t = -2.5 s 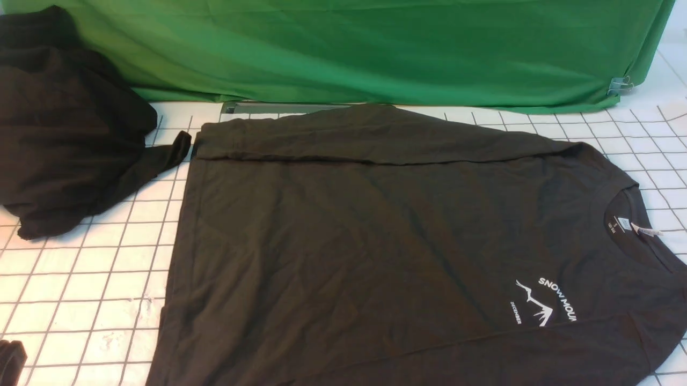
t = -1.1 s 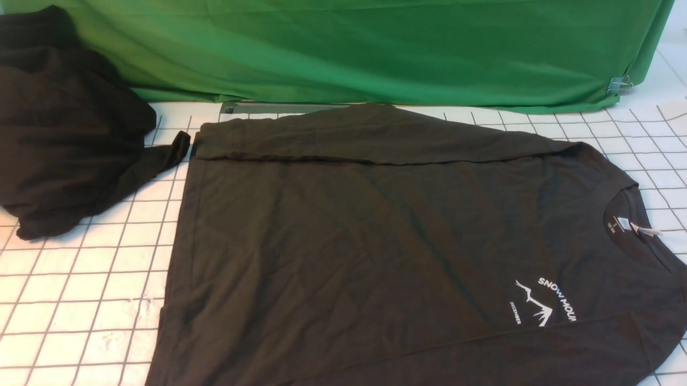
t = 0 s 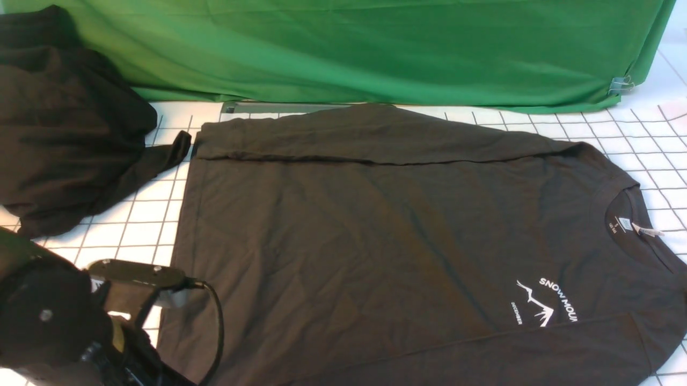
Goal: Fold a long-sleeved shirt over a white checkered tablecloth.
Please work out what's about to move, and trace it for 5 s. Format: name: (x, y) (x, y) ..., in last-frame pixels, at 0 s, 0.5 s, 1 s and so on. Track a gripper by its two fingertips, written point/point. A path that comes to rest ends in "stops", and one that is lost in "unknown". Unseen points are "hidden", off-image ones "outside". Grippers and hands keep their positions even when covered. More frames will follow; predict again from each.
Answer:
robot's left gripper: outside outside outside (195, 304)/(197, 305) (219, 142)/(221, 142) (209, 182)/(211, 182) (214, 172)/(216, 173) stops
robot's right gripper: outside (677, 311)/(680, 310) (677, 311)/(680, 310) (671, 312)/(675, 310) (653, 382)/(662, 377) outside/(632, 383) outside (478, 355)/(503, 339) (502, 374)/(502, 373) (485, 372)/(507, 361) (487, 356)/(491, 354)

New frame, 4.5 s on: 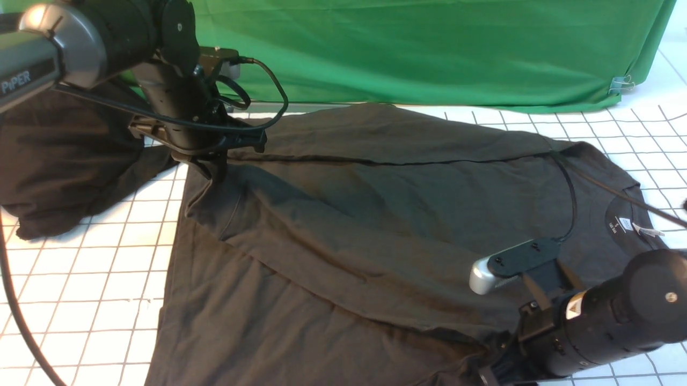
robot's left gripper: (218, 173)/(219, 173) (219, 170)/(220, 171) (215, 178)/(217, 178) (214, 179)/(216, 179) (197, 174)/(221, 180) (181, 153)/(198, 153) (210, 153)/(210, 153) (195, 141)/(220, 138) (200, 152)/(222, 149) (216, 151)/(219, 151) (237, 110)/(239, 110)
robot's right gripper: (485, 372)/(507, 361) (487, 356)/(491, 354) outside outside outside outside (547, 341)/(547, 341) (548, 344)/(549, 344) (548, 344)/(549, 344) (550, 344)/(550, 343) (573, 300)/(575, 300)

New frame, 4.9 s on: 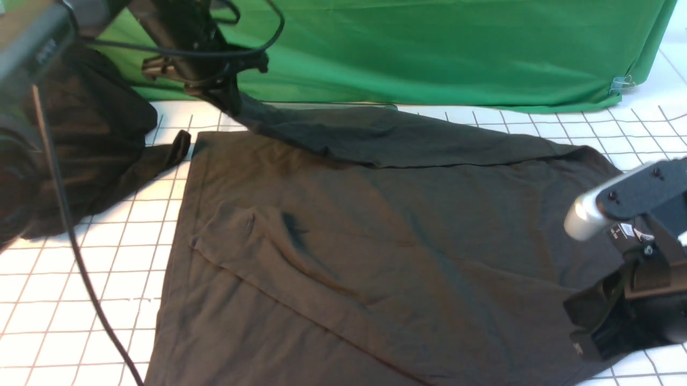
dark long-sleeved shirt: (395, 263) (394, 265) (394, 268) (393, 270) (393, 270) (393, 270) (389, 272) (384, 276) (383, 276) (383, 256) (371, 228)
robot's left gripper: (234, 107)/(237, 106) (199, 172)/(202, 172) (183, 253)/(186, 253) (166, 277)/(204, 275) outside outside outside outside outside (62, 245)/(66, 245) (134, 145)/(136, 145)
robot's right gripper: (573, 310)/(574, 310) (570, 291)/(572, 290) (570, 291)/(572, 290) (570, 291)/(572, 290) (570, 291)/(572, 289) (569, 291)/(573, 289) outside outside outside (526, 308)/(528, 305) (464, 166)/(466, 164)

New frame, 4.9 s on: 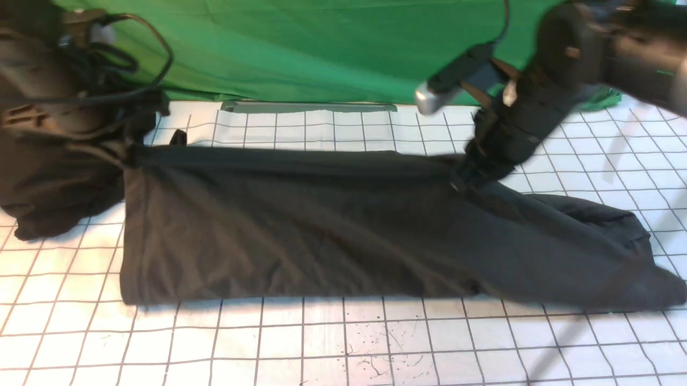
dark long-sleeved shirt: (370, 229) (373, 223) (376, 218) (376, 218) (376, 218) (376, 218) (386, 214) stops
robot's left gripper: (119, 153)/(122, 153) (161, 147)/(164, 147) (114, 126)/(152, 126) (164, 181)/(164, 181) (214, 259)/(214, 259) (212, 263)/(212, 263) (212, 264)/(212, 264) (210, 266)/(210, 266) (165, 148)/(165, 148) (166, 144)/(185, 143) (177, 161)/(192, 161)
robot's right gripper: (477, 183)/(479, 181) (437, 161)/(444, 156) (454, 137)/(470, 126) (629, 155)/(632, 155) (590, 212)/(612, 207) (583, 225)/(588, 224) (609, 187)/(610, 187) (597, 177)/(618, 172) (614, 90)/(619, 89) (473, 118)/(483, 115) (424, 156)/(443, 149)

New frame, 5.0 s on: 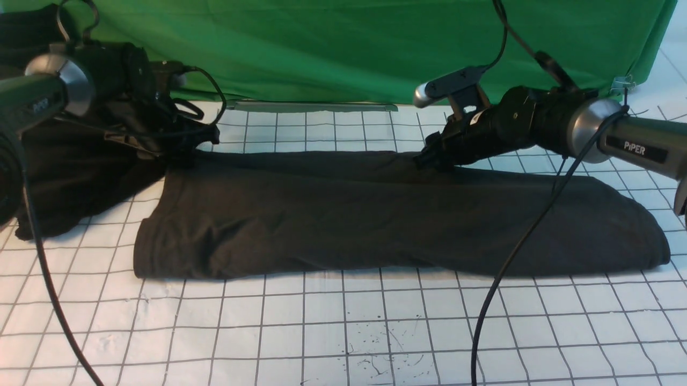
dark long-sleeved shirt: (384, 214) (383, 213) (381, 211) (380, 209) (380, 210) (382, 196) (381, 205) (381, 205) (381, 205) (381, 205) (388, 204)
robot's left gripper: (177, 161)/(192, 161) (175, 122)/(177, 122) (178, 123)/(180, 123) (181, 126)/(182, 126) (181, 131)/(182, 131) (182, 126)/(184, 126) (148, 114)/(184, 116) (193, 101)/(196, 101) (211, 235)/(211, 235) (194, 259)/(194, 259) (193, 260)/(194, 260)
robot's right gripper: (424, 156)/(443, 149) (431, 118)/(431, 118) (418, 127)/(442, 119) (397, 161)/(420, 152) (402, 165)/(408, 161) (412, 130)/(413, 129) (411, 138)/(430, 128) (593, 89)/(595, 89) (634, 202)/outside (607, 240)/(655, 243) (626, 242)/(630, 242)

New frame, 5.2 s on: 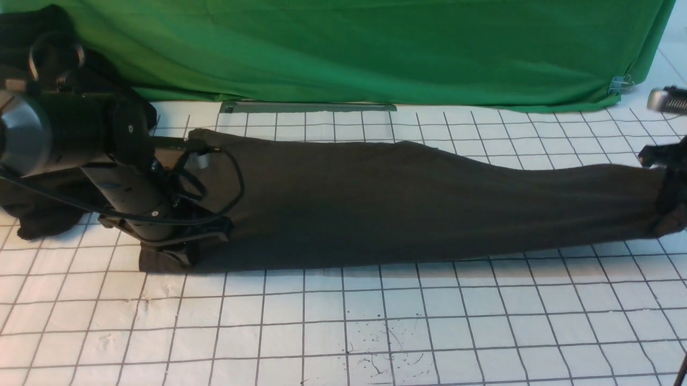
dark long-sleeved shirt: (395, 204) (399, 202) (343, 203) (322, 207) (319, 208) stops
robot's left gripper: (191, 259)/(191, 259) (164, 164)/(165, 164) (143, 145)/(144, 145) (139, 156)/(140, 156) (140, 156)/(141, 156) (188, 191)/(188, 191) (187, 207)/(217, 206) (190, 187)/(198, 187) (184, 191)/(193, 192) (146, 167)/(175, 168) (202, 237)/(202, 237)
robot's right gripper: (659, 218)/(662, 218) (603, 126)/(606, 126) (343, 126)/(346, 126) (213, 192)/(221, 191) (272, 157)/(298, 144) (448, 157)/(448, 157) (447, 175)/(447, 175) (444, 174)/(445, 174) (442, 178)/(442, 178) (443, 186)/(446, 184) (422, 231)/(423, 231)

